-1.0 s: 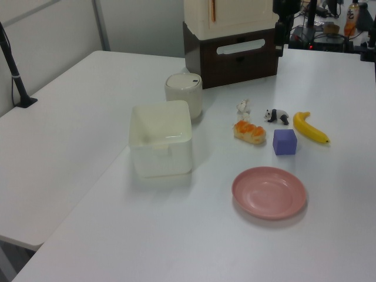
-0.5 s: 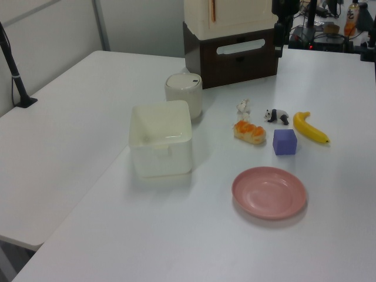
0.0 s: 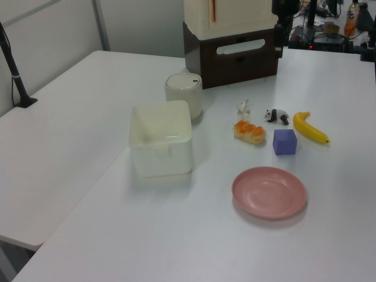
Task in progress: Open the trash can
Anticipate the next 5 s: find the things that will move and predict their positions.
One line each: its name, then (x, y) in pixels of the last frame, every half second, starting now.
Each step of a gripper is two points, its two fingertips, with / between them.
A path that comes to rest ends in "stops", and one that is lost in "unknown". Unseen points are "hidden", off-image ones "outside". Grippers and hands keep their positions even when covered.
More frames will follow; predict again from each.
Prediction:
gripper: (284, 45)/(278, 57) (281, 54)/(281, 56) (278, 59)/(278, 59) (245, 61)/(245, 61) (208, 54)/(208, 54) (194, 59)/(194, 59) (192, 75)/(192, 75) (192, 79)/(192, 79) (192, 79)/(192, 79) (195, 65)/(195, 65) (223, 56)/(223, 56)

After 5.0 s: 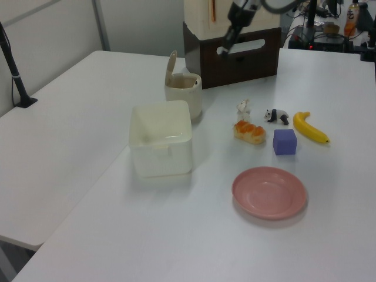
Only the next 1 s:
gripper: (224, 56)/(224, 56) (262, 51)/(262, 52) (281, 48)/(277, 55)

